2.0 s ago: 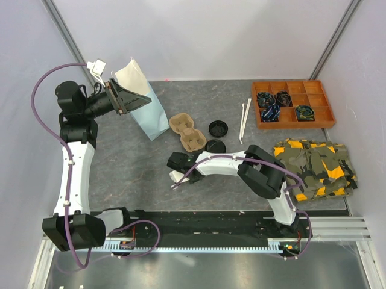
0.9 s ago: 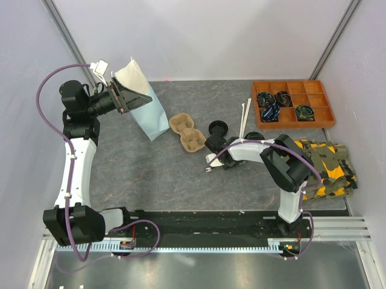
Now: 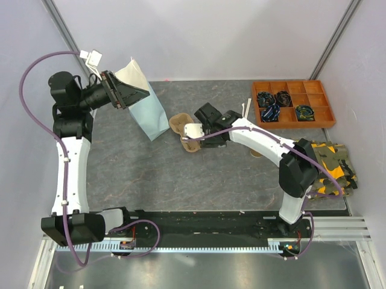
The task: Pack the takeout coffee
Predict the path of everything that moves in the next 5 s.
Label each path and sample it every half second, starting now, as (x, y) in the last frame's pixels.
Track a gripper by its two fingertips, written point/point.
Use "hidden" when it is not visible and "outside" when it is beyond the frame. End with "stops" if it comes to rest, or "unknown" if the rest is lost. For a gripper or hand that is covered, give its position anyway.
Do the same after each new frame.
brown cardboard cup carrier: (188, 132) (188, 132) (188, 132) (188, 132) (195, 113) (193, 112) (185, 120) (181, 125) (182, 129) (185, 133) (184, 136)
robot's left gripper: (143, 90)/(148, 92) (136, 86)/(146, 90) (137, 89)/(146, 92) (138, 89)/(147, 91) (132, 80)/(144, 87) (145, 89)/(160, 101) (172, 120)/(181, 137) (177, 118)/(185, 135) (176, 116)/(184, 132) (158, 90)/(169, 104) (164, 104)/(171, 115)
robot's right gripper: (221, 142)/(221, 128) (196, 137)/(202, 127) (199, 139)/(205, 131) (201, 138)/(202, 137) (213, 122)/(213, 122) (209, 127)/(209, 127) (200, 132)/(200, 132) (195, 135)/(195, 135) (195, 135)/(195, 135) (203, 141)/(203, 141) (201, 143)/(201, 143)

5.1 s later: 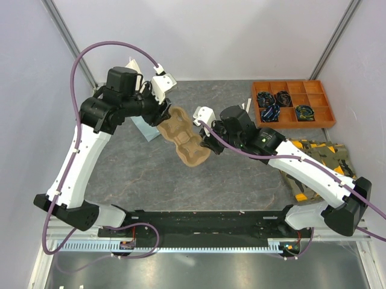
brown cardboard cup carrier: (183, 137) (183, 137) (183, 136) (179, 133) (173, 141) (169, 166) (169, 169) (169, 160) (162, 124) (148, 105) (138, 96)
robot's left gripper: (165, 107)/(171, 116) (165, 114)/(169, 120) (162, 114)/(166, 119) (164, 115)/(166, 117) (154, 116)/(155, 118) (147, 148)/(148, 149) (146, 150)/(147, 152) (143, 142)/(144, 143) (131, 111)/(133, 112) (115, 98)/(117, 99) (104, 90)/(106, 90)
robot's right gripper: (201, 143)/(201, 143) (201, 143)/(201, 143) (201, 142)/(201, 142) (200, 143)/(201, 142) (197, 111)/(211, 94) (160, 78)/(175, 68) (138, 87)/(153, 76) (144, 87)/(148, 84) (153, 90)/(153, 90) (157, 98)/(167, 91) (142, 91)/(157, 86)

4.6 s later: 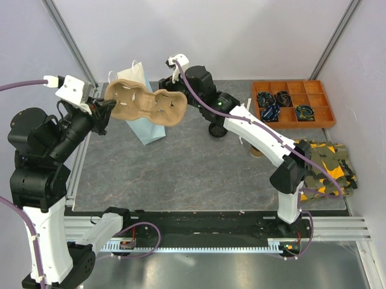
light blue paper bag: (141, 105) (141, 107) (142, 107) (145, 106) (145, 108) (151, 107) (150, 106) (146, 104) (146, 104) (146, 104) (145, 107)
brown cardboard cup carrier: (146, 104) (137, 95) (133, 93) (133, 95) (133, 95) (133, 93) (133, 90) (131, 86) (125, 83) (122, 81) (120, 80)
robot's left gripper: (113, 97)/(115, 98) (104, 90)/(106, 90) (102, 90)/(105, 91) (101, 93)/(104, 94) (101, 93)/(104, 93) (101, 91)/(103, 92) (103, 90)/(105, 91) (98, 86)/(101, 86) (94, 83)/(97, 83) (91, 82)/(93, 82) (89, 81)/(92, 81)
robot's right gripper: (155, 98)/(168, 90) (141, 92)/(156, 87) (143, 88)/(156, 84) (144, 92)/(156, 87) (152, 94)/(153, 93) (166, 102)/(166, 102) (171, 110)/(179, 106) (151, 87)/(170, 82) (139, 81)/(158, 75) (140, 77)/(156, 72) (148, 76)/(148, 76)

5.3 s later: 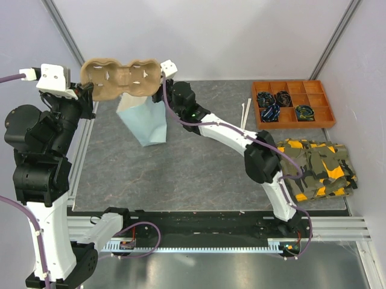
light blue paper bag: (144, 110) (169, 142) (189, 152) (199, 151) (197, 161) (195, 170) (196, 172) (197, 169) (195, 163) (190, 160) (189, 164)
brown cardboard cup carrier: (121, 79) (129, 99) (143, 113) (157, 123) (161, 129) (164, 136) (171, 144) (180, 148) (182, 144) (181, 145) (180, 149)
robot's left gripper: (89, 81)/(92, 81) (91, 92)/(94, 93) (124, 114)/(125, 116) (131, 98)/(133, 99) (129, 92)/(131, 94) (134, 107)/(135, 109) (159, 131)/(160, 133) (161, 130)/(162, 131) (165, 120)/(166, 121) (165, 128)/(166, 129) (166, 130)/(167, 131)
robot's right gripper: (146, 82)/(146, 82) (162, 105)/(162, 105) (182, 126)/(182, 126) (190, 132)/(190, 132) (188, 125)/(188, 125) (183, 135)/(183, 135) (191, 141)/(191, 141) (198, 145)/(198, 145) (195, 135)/(195, 135) (197, 133)/(199, 133) (199, 143)/(201, 141)

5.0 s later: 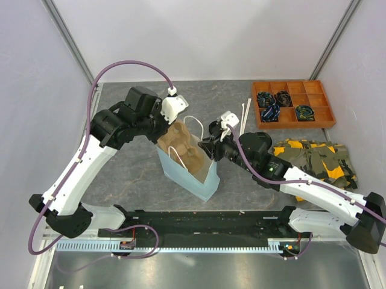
light blue paper bag: (189, 164) (187, 164) (185, 163) (184, 165) (184, 167) (182, 167) (180, 166) (177, 166) (177, 174) (178, 179) (175, 177)
brown cardboard cup carrier: (180, 149) (181, 152) (182, 156) (182, 161) (182, 164) (181, 165) (180, 166) (178, 168) (178, 173) (178, 177) (176, 176)
robot's left gripper: (166, 130)/(167, 131) (168, 126)/(169, 127) (169, 140)/(170, 141) (168, 149)/(169, 150) (172, 150)/(173, 151) (168, 146)/(176, 154) (165, 125)/(181, 142) (142, 111)/(163, 119) (138, 118)/(158, 128) (140, 121)/(156, 134) (148, 141)/(150, 147)
robot's right gripper: (199, 143)/(202, 140) (198, 139)/(198, 139) (195, 141)/(195, 141) (194, 142)/(194, 142) (196, 143)/(196, 143) (196, 144)/(196, 144) (196, 146)/(196, 146) (193, 148)/(193, 148) (190, 152)/(190, 152) (187, 159)/(187, 159) (181, 157)/(181, 157)

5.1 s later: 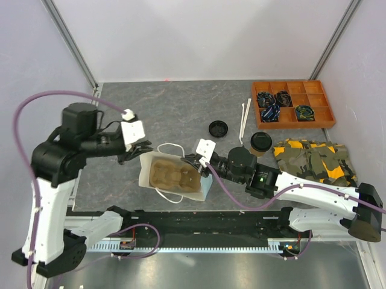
light blue paper bag: (175, 176) (174, 175) (173, 174) (173, 173) (173, 171) (173, 170) (173, 170) (173, 170) (177, 172) (176, 170) (174, 168)
robot's left gripper: (152, 143)/(153, 147) (151, 167)/(151, 168) (157, 160)/(156, 162) (153, 172)/(153, 173) (151, 169)/(150, 170) (163, 156)/(163, 157) (159, 163)/(159, 164) (154, 165)/(154, 165) (158, 164)/(158, 165) (161, 162)/(160, 164) (162, 156)/(160, 159)
robot's right gripper: (181, 157)/(181, 157) (181, 156)/(181, 156) (181, 155)/(181, 155) (181, 153)/(181, 153) (180, 154)/(180, 154) (179, 151)/(179, 151) (180, 150)/(180, 150) (180, 148)/(180, 148) (183, 147)/(183, 147) (183, 145)/(183, 145) (182, 142)/(182, 142)

